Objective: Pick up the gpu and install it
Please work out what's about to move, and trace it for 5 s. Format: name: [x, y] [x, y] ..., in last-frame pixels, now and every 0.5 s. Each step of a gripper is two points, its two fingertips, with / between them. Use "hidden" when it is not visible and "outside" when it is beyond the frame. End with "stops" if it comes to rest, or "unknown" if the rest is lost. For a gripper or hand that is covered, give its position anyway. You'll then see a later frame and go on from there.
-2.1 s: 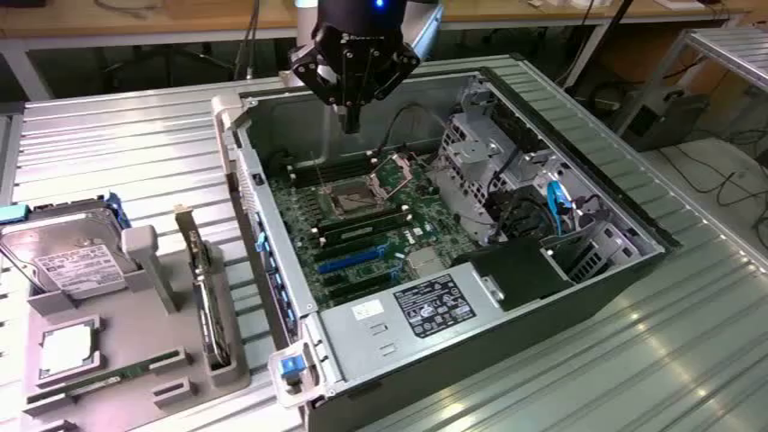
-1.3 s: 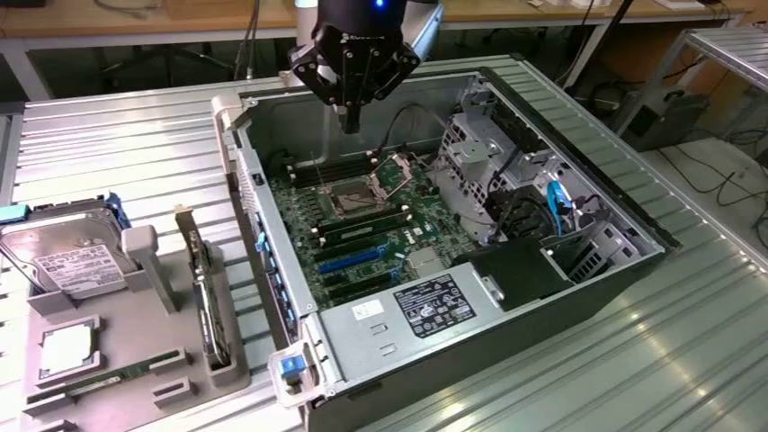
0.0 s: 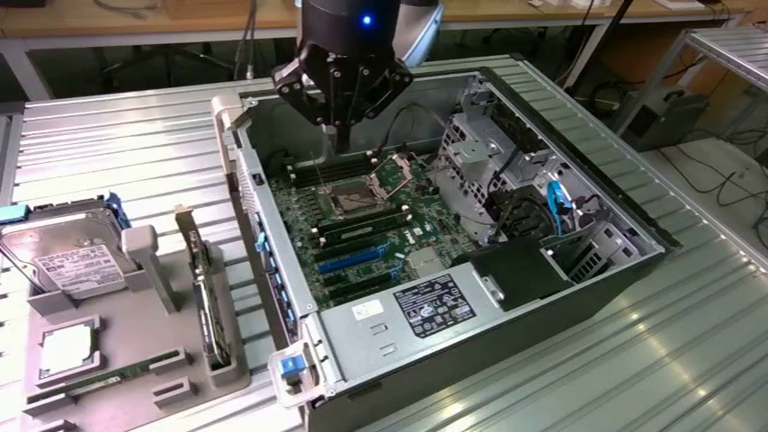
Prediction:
gripper: [340, 146]/[340, 146] [326, 157]/[325, 157] [308, 167]/[308, 167] [285, 178]/[284, 178] [257, 190]/[256, 190] [230, 201]/[229, 201] [205, 213]/[204, 213] [193, 221]/[192, 221] stops

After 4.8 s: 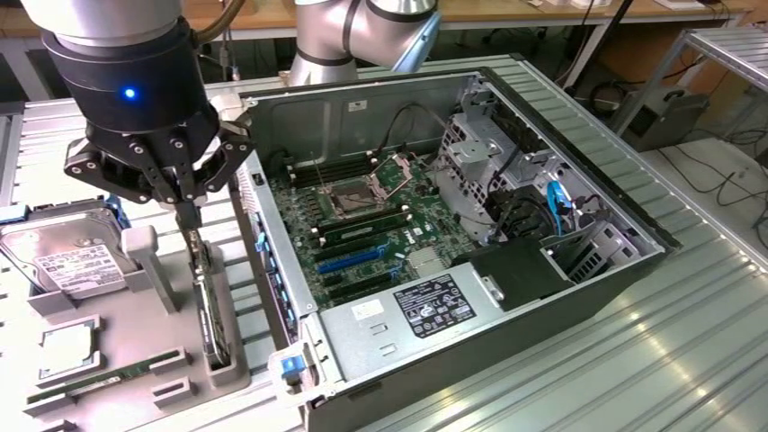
gripper: [193, 221]/[192, 221] [205, 220]/[181, 224] [203, 227]/[173, 233] [199, 235]/[169, 241] [199, 244]/[169, 250] [200, 255]/[171, 262] [204, 267]/[175, 273] [206, 275]/[178, 282] [209, 282]/[181, 288] [211, 286]/[183, 292] [212, 290]/[186, 296]

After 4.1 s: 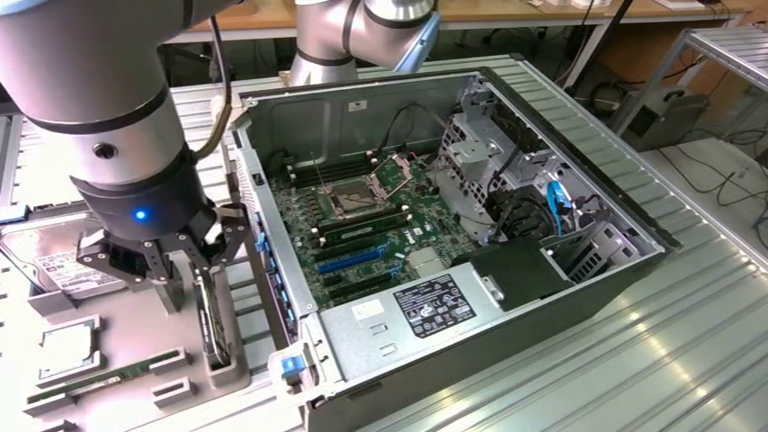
gripper: [209, 283]/[181, 289] [211, 287]/[184, 293] [213, 291]/[187, 297] [215, 294]/[189, 301] [216, 297]/[190, 304] [217, 298]/[191, 305] stops

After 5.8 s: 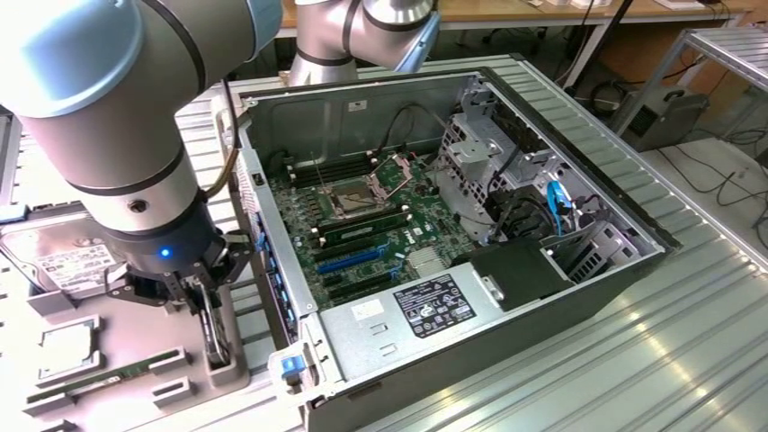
graphics card: [208, 300] [204, 294] [201, 289] [198, 283] [195, 277] [198, 265] [206, 248] [214, 231] [223, 214] [236, 200] [270, 196]
gripper: [213, 301]/[197, 307] [212, 299]/[196, 304] [210, 292]/[194, 297] [206, 282]/[189, 287] [202, 270]/[185, 276] [198, 258]/[179, 263] [195, 244]/[175, 250] [198, 226]/[178, 232] [218, 203]/[197, 208] [242, 182]/[222, 187] [281, 174]/[262, 178]

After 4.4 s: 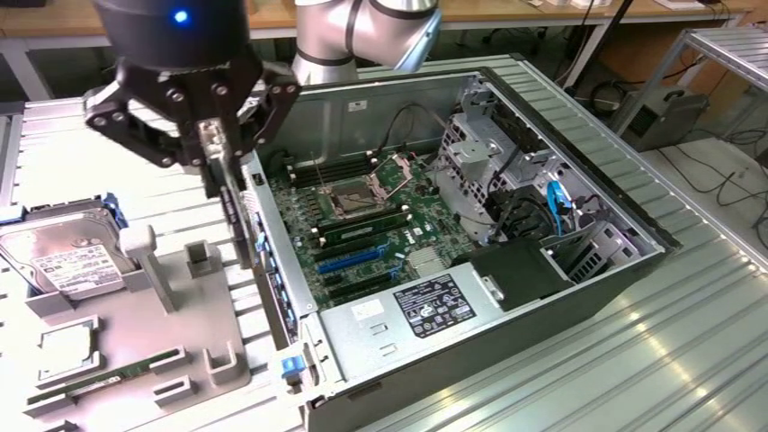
graphics card: [229, 200] [263, 196] [297, 192] [331, 188] [360, 184] [382, 179] [396, 179] [405, 179] stops
gripper: [237, 184]/[217, 189] [274, 175]/[255, 180] [302, 170]/[284, 174] [337, 170]/[321, 174] [360, 169]/[345, 173] [380, 167]/[366, 170] [397, 168]/[383, 171] [407, 168]/[394, 171] stops

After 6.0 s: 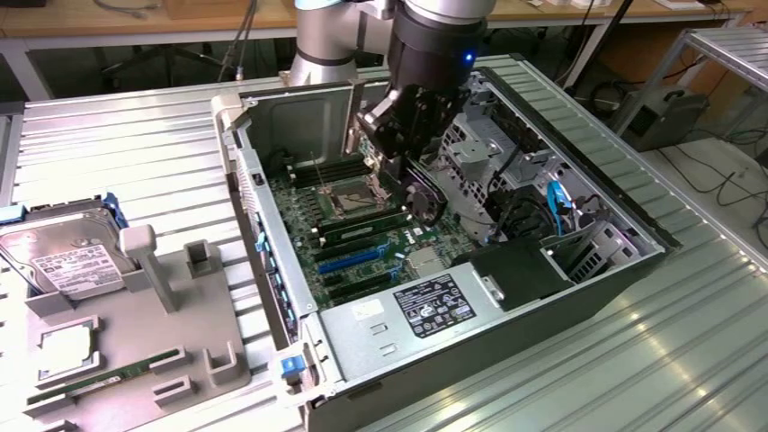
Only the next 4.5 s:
graphics card: [402, 175] [398, 174] [395, 173] [392, 172] [389, 172] [387, 174] [386, 177] [384, 181] [383, 186] [382, 190]
gripper: [406, 168]/[395, 174] [405, 169]/[395, 175] [404, 169]/[396, 177] [403, 170]/[396, 178] [402, 171]/[396, 180] [401, 172]/[397, 181] [399, 173]/[397, 183] [396, 178]/[397, 188] [394, 181]/[397, 191] [392, 184]/[397, 194]

